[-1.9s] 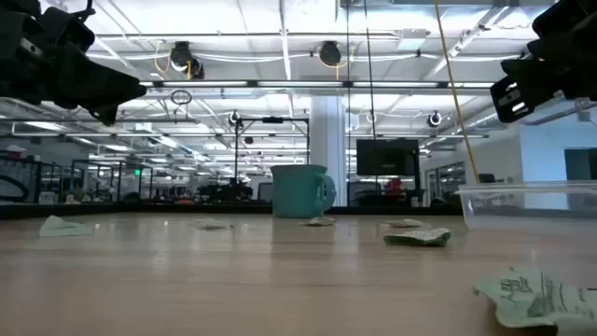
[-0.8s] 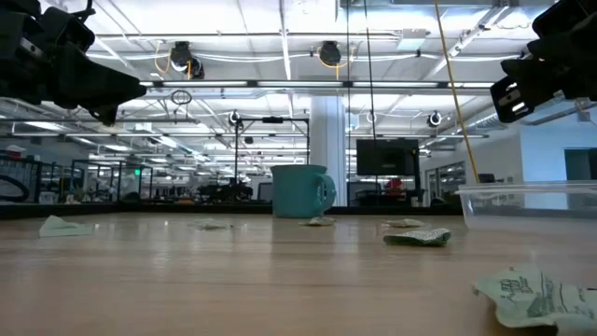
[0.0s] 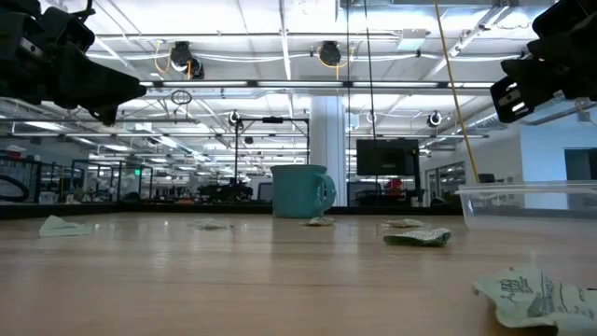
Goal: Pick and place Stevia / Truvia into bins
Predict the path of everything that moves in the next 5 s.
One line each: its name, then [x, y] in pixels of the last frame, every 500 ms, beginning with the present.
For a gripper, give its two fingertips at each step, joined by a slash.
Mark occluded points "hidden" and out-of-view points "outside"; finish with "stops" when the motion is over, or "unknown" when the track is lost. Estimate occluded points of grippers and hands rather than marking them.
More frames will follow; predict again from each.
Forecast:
robot's left gripper: [144, 89]/[137, 83] [144, 89]/[137, 83] [144, 89]/[137, 83] [144, 89]/[137, 83] [144, 89]/[137, 83] [154, 96]/[151, 97] [154, 91]/[151, 88] [154, 93]/[152, 86] [153, 53]/[154, 48] [181, 76]/[183, 74] [196, 136]/[197, 135]
robot's right gripper: [531, 77]/[509, 91] [531, 77]/[509, 90] [531, 77]/[509, 90] [531, 77]/[509, 90] [531, 77]/[509, 90] [531, 77]/[509, 90] [531, 77]/[509, 90] [531, 77]/[509, 90] [531, 77]/[509, 90] [532, 78]/[509, 89] [526, 27]/[503, 43]

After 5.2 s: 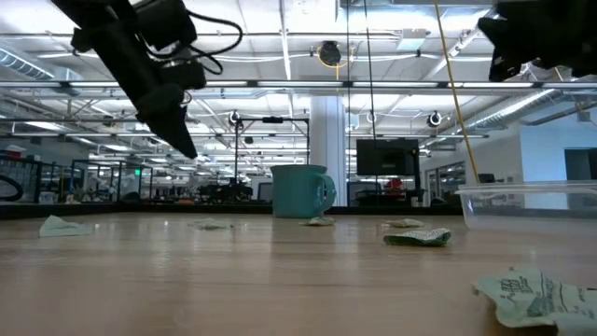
robot's left gripper: [195, 157]/[196, 157] [212, 175]/[213, 174] [207, 212]/[206, 214] [209, 212]/[208, 213] [207, 219]/[206, 219] [196, 230]/[196, 230] [201, 227]/[202, 227] [200, 227]/[202, 227] stops
robot's right gripper: [488, 37]/[475, 46] [452, 43]/[446, 51] [408, 77]/[405, 81] [390, 89]/[389, 91] [386, 90]/[386, 92] [379, 74]/[376, 78] [294, 140]/[287, 133] [229, 219]/[228, 203] [221, 232]/[221, 212] [237, 255]/[234, 236] [254, 264]/[252, 256]

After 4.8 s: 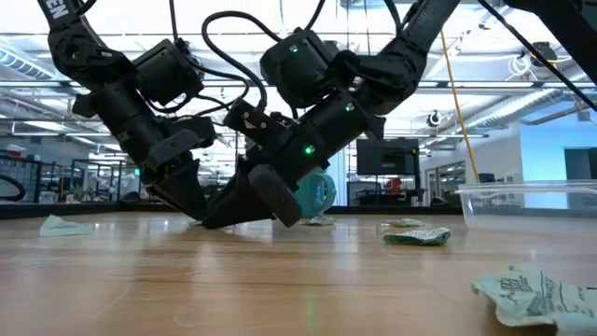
pale green sweetener packet: [212, 224] [217, 222] hidden [229, 222] [229, 222] [229, 222] [232, 219] [296, 186] [451, 133] [540, 174] [564, 222]
robot's left gripper: [196, 230]/[199, 229] [196, 230]/[199, 228] [200, 211]/[203, 208] [197, 188]/[200, 184] [193, 190]/[196, 187] [194, 189]/[198, 186] [194, 189]/[197, 187] [192, 190]/[195, 188] [191, 191]/[193, 189] [191, 191]/[194, 189] [205, 180]/[208, 178]
robot's right gripper: [253, 266]/[250, 251] [258, 255]/[258, 254] [253, 243]/[253, 243] [254, 225]/[254, 225] [262, 210]/[261, 207] [245, 222]/[249, 210] [254, 249]/[255, 243] [288, 178]/[288, 177] [493, 111]/[492, 111] [570, 173]/[567, 172] [537, 178]/[529, 173]

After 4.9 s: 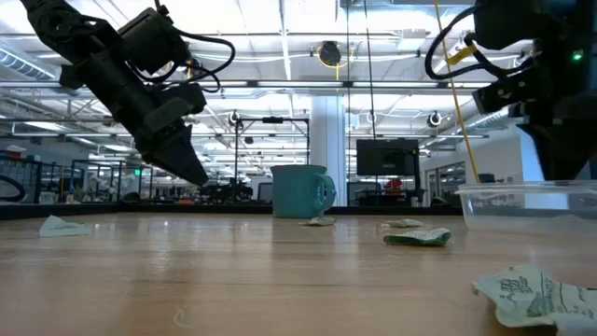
pale green sweetener packet: [404, 223] [404, 223] [404, 223] [404, 223] [406, 224] [398, 206] [448, 152] [545, 130] [542, 167] [536, 200] [528, 217]
robot's right gripper: [558, 180]/[548, 175] [434, 146]/[431, 144] [409, 217]/[401, 210] [405, 225]/[398, 217] [406, 228]/[404, 225] [386, 213]/[386, 213] [429, 127]/[429, 127] [535, 125]/[535, 125] [529, 152]/[529, 152] [532, 190]/[531, 190] [466, 154]/[462, 157]

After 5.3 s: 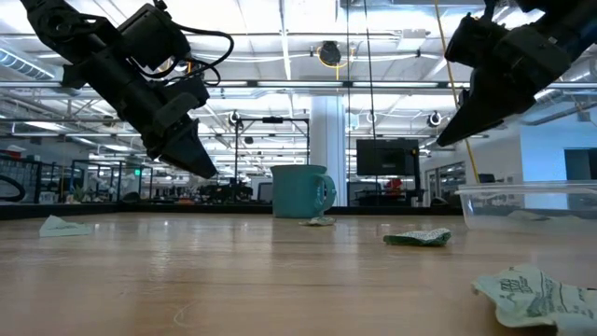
robot's left gripper: [212, 173]/[216, 171] [212, 173]/[216, 171] [213, 172]/[216, 170] [220, 165]/[224, 161] [222, 162]/[227, 159] [224, 160]/[228, 157] [239, 141]/[242, 136] [243, 136]/[246, 129] [243, 134]/[247, 127] [239, 142]/[241, 136] [237, 144]/[240, 138]
robot's right gripper: [443, 138]/[441, 141] [417, 115]/[416, 117] [392, 118]/[390, 119] [409, 150]/[393, 151] [404, 158]/[387, 152] [403, 159]/[388, 156] [387, 136]/[377, 139] [355, 160]/[350, 159] [311, 216]/[310, 210] [327, 234]/[326, 229] [320, 223]/[320, 223]

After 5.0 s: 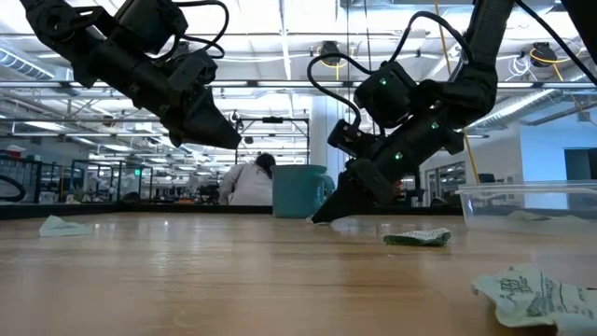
pale green sweetener packet: [320, 220] [411, 163] [466, 171] [491, 212] stops
pale green sweetener packet: [63, 228] [63, 228] [63, 228] [63, 228] [63, 228] [63, 228] [101, 205] [165, 167] [228, 110] [251, 141] [257, 143]
robot's left gripper: [237, 144]/[240, 138] [232, 151]/[236, 145] [230, 154]/[233, 149] [188, 165]/[183, 157] [66, 186]/[67, 179] [59, 207]/[63, 200] [52, 231]/[56, 222] [88, 217]/[88, 217] [222, 102]/[222, 102] [246, 129]/[246, 129] [254, 127]/[254, 127]
robot's right gripper: [320, 223]/[320, 223] [377, 152]/[377, 152] [496, 159]/[492, 160] [435, 129]/[427, 131] [380, 81]/[375, 83] [381, 89]/[376, 89] [379, 87]/[374, 87] [373, 77]/[369, 78] [317, 108]/[319, 121] [272, 138]/[278, 150] [263, 133]/[269, 144]

